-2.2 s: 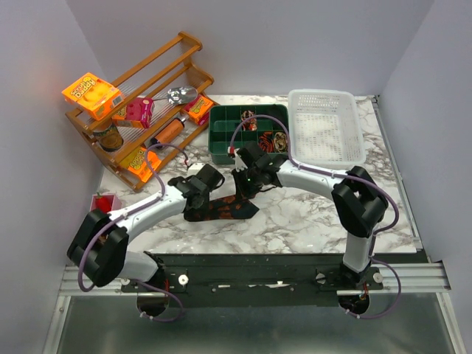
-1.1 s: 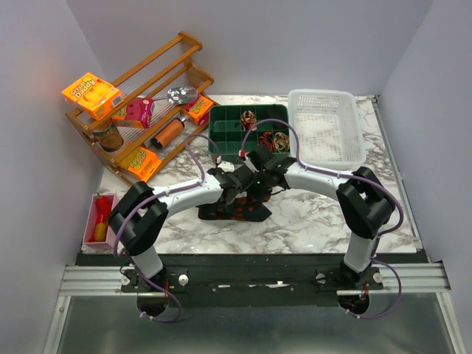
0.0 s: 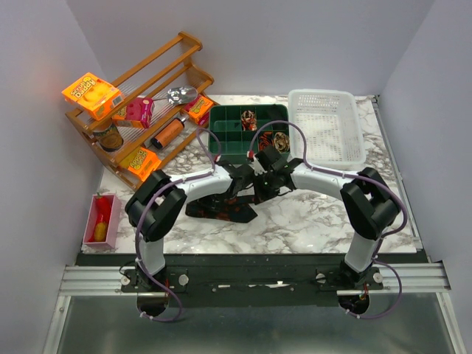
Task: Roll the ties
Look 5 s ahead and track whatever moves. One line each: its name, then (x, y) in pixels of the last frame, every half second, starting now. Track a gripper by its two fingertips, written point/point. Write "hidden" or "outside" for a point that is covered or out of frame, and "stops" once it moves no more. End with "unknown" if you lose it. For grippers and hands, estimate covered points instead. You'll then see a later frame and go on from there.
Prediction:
dark tie with orange pattern: (223, 209) (228, 209) (230, 209) (231, 209) (231, 209) (232, 209) (232, 209) (231, 209) (230, 209) (232, 216) (232, 216)
robot's left gripper: (189, 203)/(204, 208) (196, 201)/(212, 207) (205, 201)/(222, 204) (213, 207)/(230, 209) (215, 202)/(234, 203) (207, 200)/(226, 199) (205, 200)/(224, 198) (205, 202)/(223, 200) (205, 204)/(223, 202) (206, 203)/(224, 201) (212, 203)/(227, 203)
robot's right gripper: (256, 202)/(256, 202) (257, 202)/(257, 202) (258, 200)/(258, 200) (258, 200)/(258, 200) (258, 199)/(258, 199) (257, 196)/(269, 193) (260, 199)/(268, 197) (263, 201)/(263, 201) (263, 195)/(263, 195) (266, 214)/(266, 214) (266, 214)/(266, 214)

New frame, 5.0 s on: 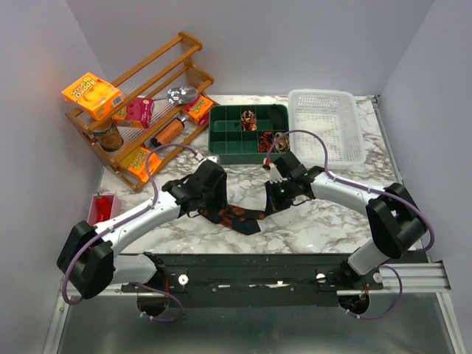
dark tie with orange pattern: (232, 216) (236, 218) (238, 218) (240, 218) (240, 218) (237, 216) (238, 215) (239, 213) stops
robot's left gripper: (212, 203)/(227, 203) (240, 224)/(240, 224) (241, 227)/(241, 227) (246, 224)/(246, 224) (240, 223)/(245, 224) (236, 202)/(236, 202) (211, 230)/(211, 230) (221, 225)/(221, 225) (226, 216)/(226, 216) (224, 219)/(228, 218) (205, 197)/(221, 195)
robot's right gripper: (266, 214)/(266, 214) (266, 215)/(266, 215) (267, 217)/(267, 217) (269, 224)/(269, 224) (265, 219)/(274, 217) (256, 210)/(266, 207) (247, 220)/(247, 220) (247, 220)/(247, 220) (246, 220)/(246, 220) (246, 218)/(246, 218) (231, 204)/(231, 204)

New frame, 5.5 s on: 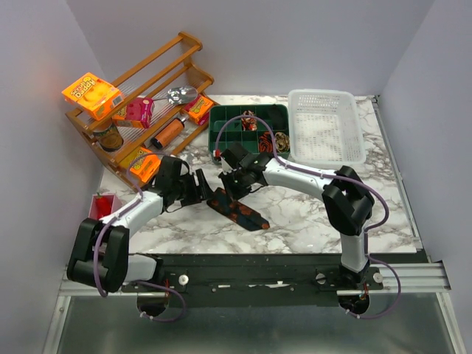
dark tie with orange pattern: (237, 210) (238, 210) (239, 210) (239, 211) (228, 205) (220, 201) (215, 199) (213, 197) (212, 196) (210, 196) (223, 194)
robot's left gripper: (201, 199)/(215, 195) (209, 198)/(222, 195) (219, 201)/(227, 200) (222, 200)/(225, 200) (209, 193)/(214, 193) (198, 194)/(203, 193) (196, 193)/(202, 192) (197, 190)/(202, 189) (190, 192)/(196, 191) (190, 189)/(195, 189) (199, 187)/(204, 188)
robot's right gripper: (228, 203)/(228, 203) (231, 205)/(231, 205) (232, 207)/(232, 207) (232, 206)/(232, 206) (231, 203)/(231, 203) (238, 199)/(238, 199) (239, 204)/(239, 204) (235, 205)/(235, 205) (236, 207)/(236, 207) (238, 197)/(238, 197) (257, 199)/(257, 199)

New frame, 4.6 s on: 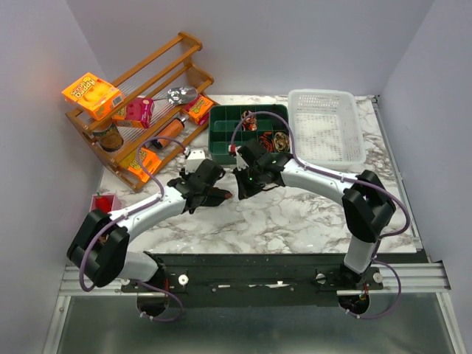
dark tie with orange pattern: (210, 195) (225, 193) (239, 192) (233, 191) (227, 190) (221, 189) (221, 189) (222, 189) (225, 186) (229, 179) (229, 175)
robot's left gripper: (190, 189)/(196, 189) (202, 187)/(208, 188) (211, 191)/(224, 194) (223, 188)/(242, 191) (194, 186)/(214, 181) (200, 197)/(216, 189) (210, 193)/(222, 187) (216, 191)/(223, 187) (222, 191)/(226, 189) (223, 179)/(227, 179) (223, 173)/(227, 175)
robot's right gripper: (240, 197)/(240, 197) (259, 200)/(259, 200) (268, 202)/(268, 202) (265, 201)/(265, 201) (235, 177)/(247, 173) (226, 187)/(242, 182) (227, 188)/(238, 184) (227, 189)/(235, 186) (227, 191)/(239, 188) (232, 169)/(247, 160) (241, 160)/(244, 146)

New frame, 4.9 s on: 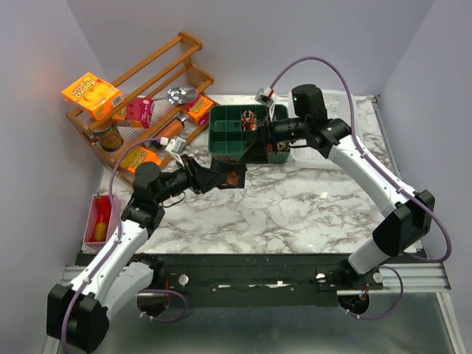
dark tie with orange pattern: (229, 174) (232, 178) (235, 180) (236, 182) (235, 182) (236, 181) (238, 151) (239, 121) (249, 122) (251, 133) (251, 138)
robot's left gripper: (223, 173)/(227, 175) (225, 176)/(228, 181) (229, 178)/(231, 182) (228, 181)/(231, 184) (228, 180)/(231, 183) (227, 179)/(230, 183) (202, 166)/(221, 168) (178, 161)/(201, 157) (180, 167)/(204, 164) (182, 170)/(205, 167) (184, 171)/(206, 169)
robot's right gripper: (240, 160)/(245, 147) (249, 169)/(242, 156) (248, 185)/(238, 174) (251, 193)/(241, 183) (245, 196)/(237, 188) (234, 193)/(233, 192) (226, 176)/(227, 175) (234, 130)/(237, 130) (247, 131)/(251, 131) (250, 141)/(254, 141) (252, 145)/(255, 145)

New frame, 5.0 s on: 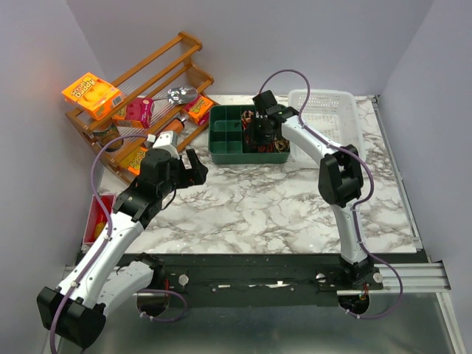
dark tie with orange pattern: (251, 138) (251, 142) (253, 146) (252, 148) (253, 150) (255, 152) stops
green compartment tray: (249, 133) (249, 133) (250, 138) (250, 138) (250, 140) stops
robot's left gripper: (184, 171)/(206, 169) (184, 173)/(206, 170) (184, 175)/(207, 173) (184, 178)/(207, 175) (184, 178)/(207, 175) (185, 178)/(207, 176) (188, 179)/(210, 177) (191, 180)/(213, 178) stops
robot's right gripper: (252, 145)/(255, 145) (250, 148)/(254, 148) (251, 153)/(255, 152) (248, 155)/(252, 154) (245, 157)/(256, 155) (244, 157)/(263, 154) (245, 158)/(267, 154) (248, 153)/(271, 149) (246, 147)/(266, 143) (255, 147)/(258, 147) (255, 152)/(256, 152)

